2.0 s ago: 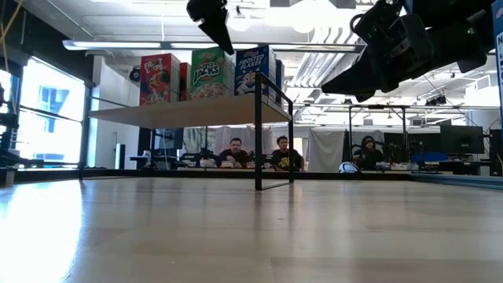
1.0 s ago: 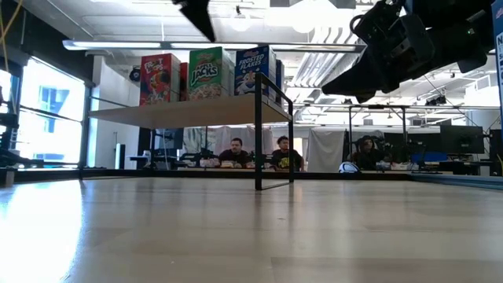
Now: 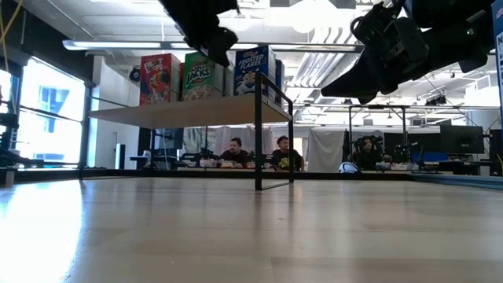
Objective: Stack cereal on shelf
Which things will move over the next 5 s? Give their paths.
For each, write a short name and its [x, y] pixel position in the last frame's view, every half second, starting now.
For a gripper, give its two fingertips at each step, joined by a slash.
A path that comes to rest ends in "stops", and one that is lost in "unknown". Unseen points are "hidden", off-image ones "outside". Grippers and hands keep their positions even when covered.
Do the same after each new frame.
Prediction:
blue Frosted Flakes cereal box: [501, 71] [501, 71] [501, 71] [501, 71] [501, 71] [501, 71] [501, 71] [500, 71] [501, 64] [501, 57] [416, 46]
robot's left gripper: [228, 65]/[228, 65] [229, 55]/[229, 55] [234, 24]/[234, 24] [233, 25]/[233, 25] [233, 20]/[233, 20] [222, 26]/[222, 26] [198, 29]/[198, 29] [185, 56]/[185, 56] stops
robot's right gripper: [322, 91]/[322, 92] [320, 87]/[319, 89] [374, 14]/[361, 44] outside outside outside outside outside outside outside outside

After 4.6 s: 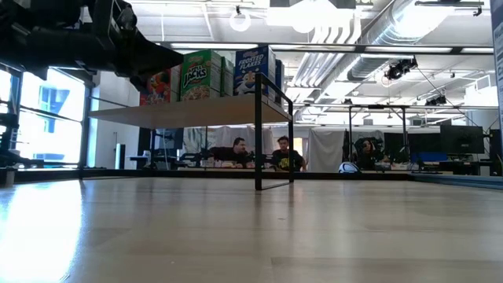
blue Frosted Flakes cereal box: [501, 55] [394, 44] [286, 32] [247, 43] [247, 59] [248, 68] [248, 68] [248, 68] [245, 68] stops
robot's right gripper: outside outside outside/[277, 7] [256, 26]/[260, 34] [255, 43]/[259, 49] [257, 47]/[264, 54] [270, 19]/[276, 27] [275, 56]/[275, 56] [264, 76]/[265, 76] [265, 51]/[265, 51] [316, 42]/[316, 42]

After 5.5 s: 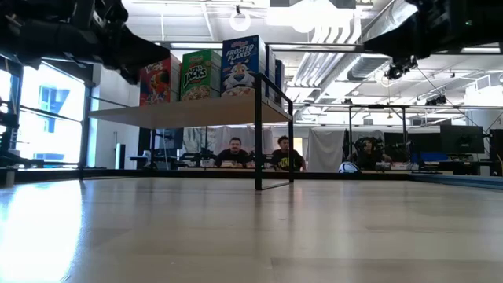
robot's left gripper: [171, 52]/[171, 52] [151, 53]/[151, 53] [143, 63]/[143, 63] [139, 68]/[139, 68] [136, 71]/[136, 71] [137, 77]/[137, 77] stops
robot's right gripper: [362, 45]/[362, 45] [387, 45]/[387, 45] [392, 39]/[392, 39] [387, 65]/[387, 65] [382, 80]/[382, 80] [381, 85]/[381, 85] stops

